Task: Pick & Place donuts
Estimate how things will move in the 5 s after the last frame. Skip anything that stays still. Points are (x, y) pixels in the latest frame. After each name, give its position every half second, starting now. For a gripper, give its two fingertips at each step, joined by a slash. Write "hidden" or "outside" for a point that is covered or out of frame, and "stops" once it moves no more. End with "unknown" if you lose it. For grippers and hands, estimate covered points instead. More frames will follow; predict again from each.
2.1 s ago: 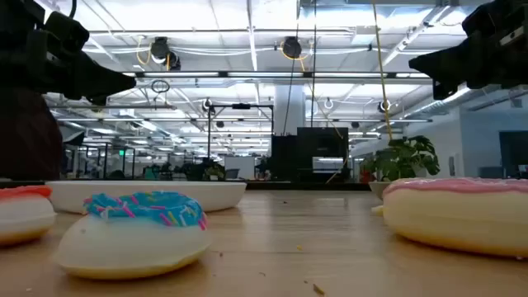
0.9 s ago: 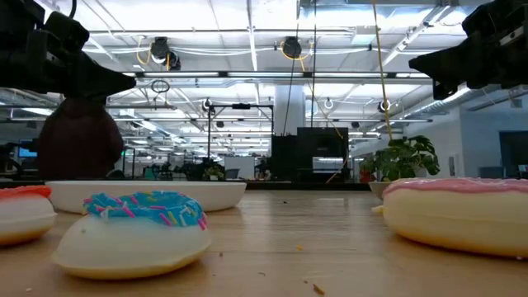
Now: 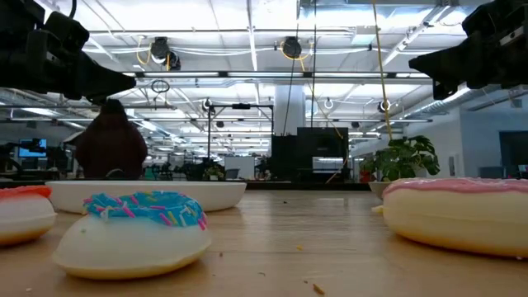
robot's left gripper: (138, 83)/(137, 82) (138, 83)/(137, 82) (138, 83)/(137, 82) (138, 83)/(137, 82) (137, 72)/(136, 70) (141, 3)/outside (124, 17)/(122, 14) (35, 38)/outside outside outside outside
robot's right gripper: (419, 79)/(419, 79) (419, 79)/(419, 79) (419, 79)/(419, 79) (419, 78)/(419, 78) (419, 76)/(419, 76) (419, 81)/(419, 81) (421, 94)/(421, 94) (420, 89)/(420, 89) (419, 90)/(419, 90) stops

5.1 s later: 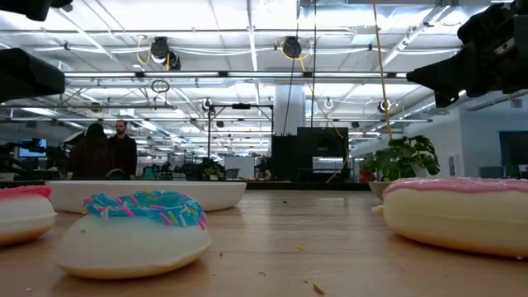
white-frosted donut: hidden hidden hidden hidden hidden (0, 45) hidden (84, 6) (139, 36) (172, 62) (172, 93)
robot's left gripper: outside outside outside outside outside (17, 24)/outside outside (97, 25)/outside (168, 64)/(161, 51) (180, 72)/(176, 61) (175, 117)/(169, 111)

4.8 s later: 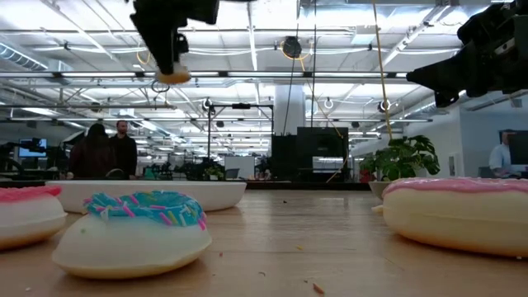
white-frosted donut: (172, 73) (173, 122) (160, 172) (156, 177) (153, 182) (149, 186) stops
robot's left gripper: (175, 92)/(170, 84) (179, 137)/(173, 132) (163, 184)/(153, 185) (169, 185)/(159, 187) (152, 198)/(139, 202) (153, 200)/(135, 202) (162, 197)/(138, 202) (175, 162)/(154, 163) (190, 118)/(180, 115) (174, 117)/(174, 116) (114, 94)/(113, 94)

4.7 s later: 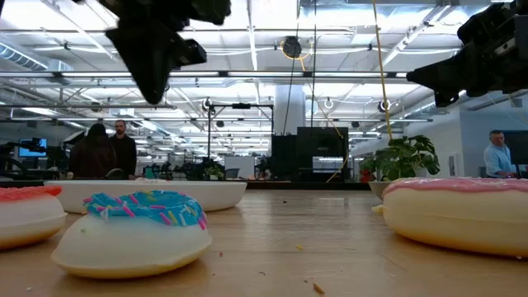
robot's left gripper: (153, 107)/(152, 107) (94, 87)/(93, 87) (88, 66)/(87, 66) (65, 45)/(48, 38) (87, 51)/(39, 34) (100, 51)/outside (113, 68)/outside (104, 118)/outside (75, 189)/outside (77, 229)/outside (56, 233)/outside

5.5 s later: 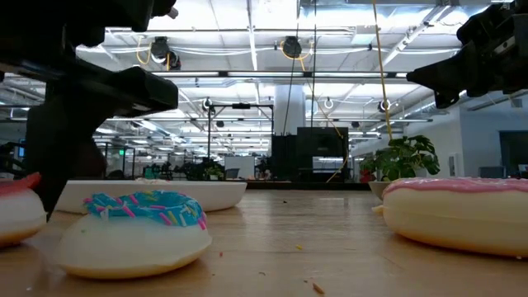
red-frosted donut: (1, 213) (60, 78) (111, 26) (98, 31) (164, 61) (219, 87) (231, 101) (200, 123) (128, 121) (113, 136) (111, 148)
robot's left gripper: (30, 228)/outside (107, 104)/(16, 81) (139, 57)/(78, 31) (133, 63)/(70, 38) (183, 82)/(142, 68) (241, 103)/(221, 95) (241, 119)/(225, 111) (205, 137)/(185, 130) (140, 132)/(116, 124) (134, 148)/(108, 144) (124, 165)/(98, 163)

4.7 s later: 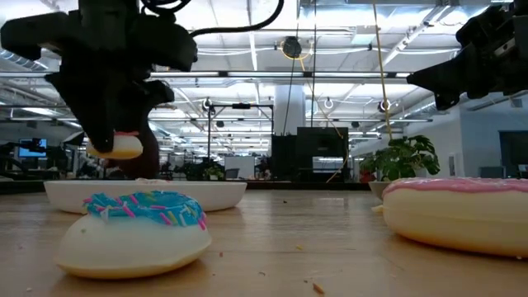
red-frosted donut: (115, 145) (108, 149) (103, 166) (98, 183) (97, 190) stops
robot's left gripper: (129, 161)/(103, 158) (125, 165)/(100, 162) (118, 186)/(92, 186) (113, 205)/(87, 208) (119, 200)/(88, 202) (118, 199)/(75, 204) (132, 170)/(94, 168) (119, 170)/(108, 170) (109, 171)/(108, 171) (108, 171)/(108, 171) (114, 111)/(114, 111)

